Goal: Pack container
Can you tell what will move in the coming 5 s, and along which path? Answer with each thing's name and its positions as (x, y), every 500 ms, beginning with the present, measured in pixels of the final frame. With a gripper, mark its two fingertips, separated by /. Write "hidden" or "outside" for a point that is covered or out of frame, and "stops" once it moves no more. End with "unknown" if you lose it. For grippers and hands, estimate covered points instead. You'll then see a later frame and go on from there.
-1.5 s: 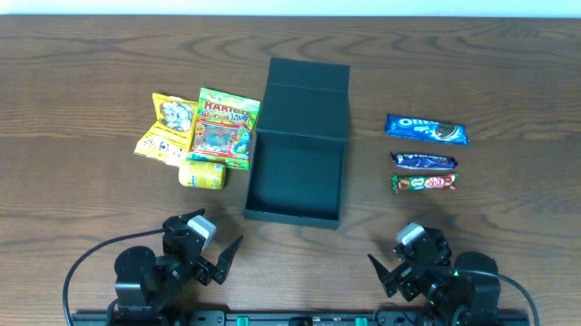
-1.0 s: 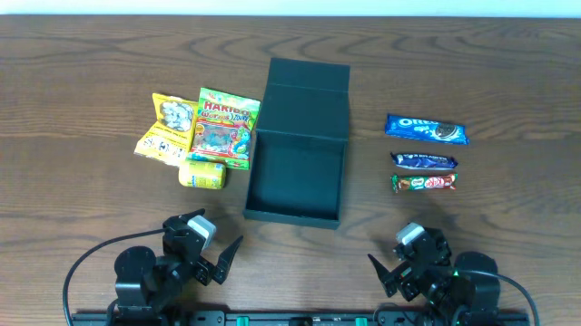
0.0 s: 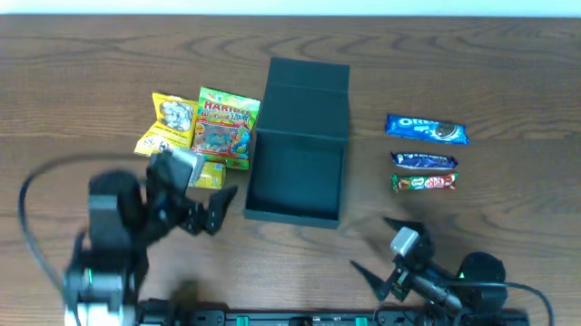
dark green box with hinged lid: (299, 144) (299, 144) (299, 144) (299, 144) (299, 144) (299, 144) (300, 144) (306, 145) stops
green Haribo bag: (223, 129) (224, 128) (224, 128) (225, 135) (226, 133) (226, 122) (234, 121) (267, 157) (292, 174) (307, 181) (311, 186)
left gripper: (189, 154)/(237, 187) (200, 143)/(239, 164) (212, 131)/(241, 141) (211, 126)/(235, 130) (210, 121)/(231, 125) (216, 115)/(231, 118) (228, 118)/(239, 121) (264, 155)/(275, 158) (290, 171)/(300, 175) (284, 167)/(301, 173) (262, 169)/(273, 185)
right gripper: (350, 262)/(383, 218) (347, 275)/(372, 230) (344, 289)/(360, 242) (343, 292)/(357, 246) (344, 283)/(361, 242) (346, 272)/(367, 237) (351, 263)/(371, 231) (368, 259)/(367, 224) (380, 257)/(365, 219) (391, 254)/(372, 210) (354, 222)/(345, 186)

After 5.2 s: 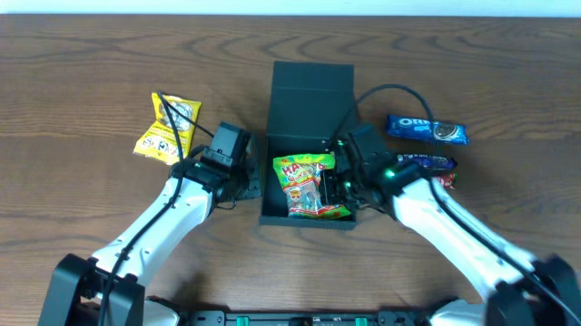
blue Oreo pack: (427, 129) (427, 129) (427, 129) (425, 127) (417, 113) (408, 100) (390, 107) (343, 180) (341, 185) stops
left gripper: (250, 170)/(253, 193) (251, 170)/(254, 193) (252, 170)/(255, 194) (252, 170)/(256, 194) (253, 170)/(256, 194) (253, 170)/(257, 194) (253, 170)/(257, 194) (253, 170)/(257, 194) (240, 158)/(244, 183) (186, 109)/(189, 139) (174, 111)/(175, 138)
right gripper: (327, 201)/(324, 172) (363, 173)/(361, 146) (399, 144)/(399, 119) (426, 119)/(427, 97) (414, 108)/(420, 92) (402, 97)/(413, 87) (381, 104)/(397, 101) (336, 162)/(361, 167) (351, 146)/(382, 153) (387, 120)/(417, 131) (394, 116)/(426, 127)

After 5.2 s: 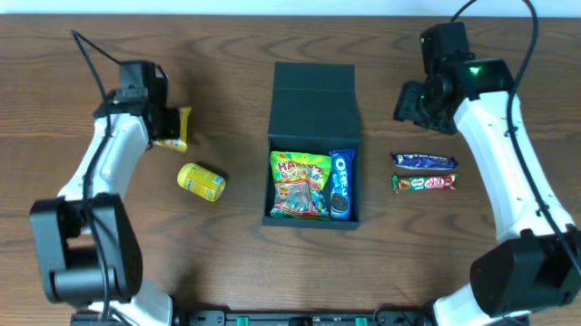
yellow candy bag: (166, 126) (176, 134) (178, 136) (175, 136) (230, 135) (290, 176) (292, 187) stops
left gripper: (170, 112)/(170, 138) (183, 100)/(184, 132) (183, 114)/(186, 139) (179, 126)/(181, 140) (237, 132)/(235, 142) (302, 171)/(299, 181) (305, 174)/(301, 185) (304, 184)/(297, 201) (297, 174)/(289, 193) (241, 156)/(230, 183) (232, 160)/(218, 184)
right gripper: (398, 115)/(429, 126) (412, 127)/(445, 138) (411, 128)/(445, 138) (412, 127)/(445, 138) (426, 133)/(458, 145) (437, 140)/(468, 152) (437, 141)/(468, 153) (437, 141)/(468, 153) (437, 140)/(468, 152) stops

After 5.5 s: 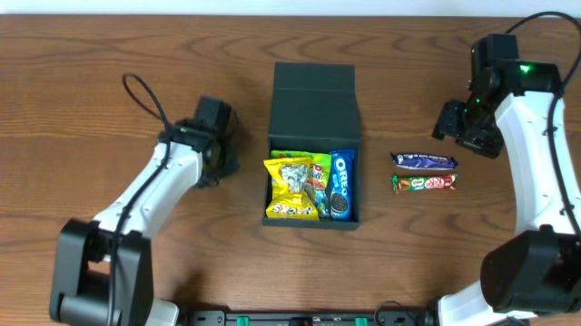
dark blue Dairy Milk bar: (424, 161) (424, 161) (424, 161) (424, 161) (424, 161) (424, 163) (424, 164) (427, 157) (389, 138) (350, 175) (350, 185)
left gripper: (222, 165)/(207, 186) (255, 160)/(244, 183) (288, 156)/(282, 180) (313, 151)/(310, 177) (306, 145)/(304, 174) (302, 143)/(300, 173) (301, 143)/(300, 174) (301, 144)/(299, 174) (283, 138)/(282, 167) (275, 136)/(275, 166) (274, 136)/(274, 167)
right gripper: (436, 135)/(468, 146) (431, 139)/(461, 151) (426, 144)/(455, 156) (420, 146)/(446, 162) (406, 138)/(425, 168) (397, 137)/(411, 174) (401, 148)/(410, 175) (408, 150)/(416, 167) (377, 141)/(390, 149) (342, 178)/(357, 180) (345, 178)/(368, 183)

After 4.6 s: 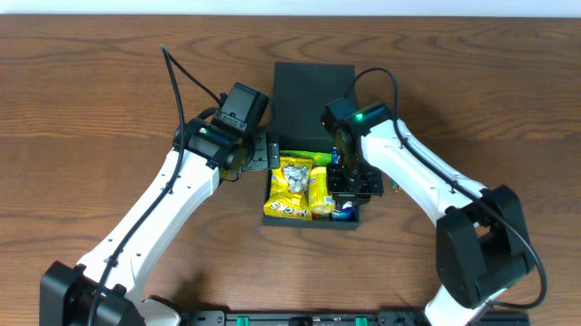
red and green KitKat bar: (425, 183) (425, 183) (424, 183) (424, 183) (416, 167) (406, 147) (375, 142) (349, 175) (345, 187) stops
left gripper: (274, 136)/(274, 167) (274, 136)/(274, 167) (274, 136)/(274, 167) (274, 136)/(274, 167) (274, 136)/(274, 167) (273, 137)/(273, 168) (273, 138)/(273, 169) (272, 138)/(272, 169) (270, 135)/(270, 166) (263, 128)/(262, 157) (263, 117)/(264, 138)
right gripper: (337, 188)/(351, 188) (348, 176)/(372, 181) (368, 167)/(387, 189) (389, 158)/(403, 196) (392, 151)/(405, 182) (392, 146)/(404, 163) (369, 151)/(383, 156) (344, 181)/(357, 182) (348, 181)/(370, 181) (372, 158)/(396, 158) (378, 136)/(393, 136)

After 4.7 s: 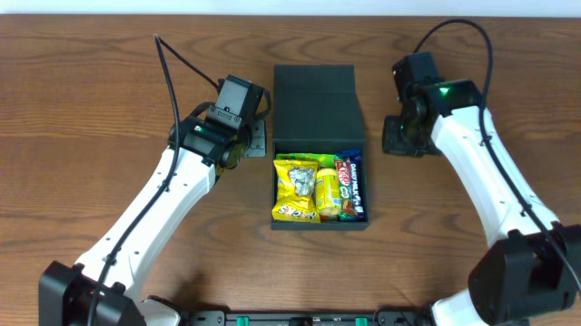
dark green box with hinged lid: (318, 149) (318, 149) (318, 150) (319, 160) (321, 170) (322, 181) (320, 192) (320, 190) (316, 188) stops
left gripper: (261, 125)/(261, 155) (264, 112)/(265, 129) (266, 101)/(269, 106) (262, 95)/(264, 100) (259, 89)/(259, 94) (254, 88)/(254, 93) (248, 121)/(248, 125) (258, 168)/(258, 172) (266, 166)/(266, 171) (270, 160)/(269, 167) (287, 168)/(285, 175)
right gripper: (387, 146)/(409, 149) (374, 132)/(385, 130) (363, 119)/(365, 113) (370, 112)/(371, 107) (376, 106)/(377, 101) (385, 104)/(385, 100) (401, 137)/(401, 132) (376, 186)/(376, 181) (367, 189)/(367, 184) (381, 197)/(381, 191) (360, 218)/(360, 212)

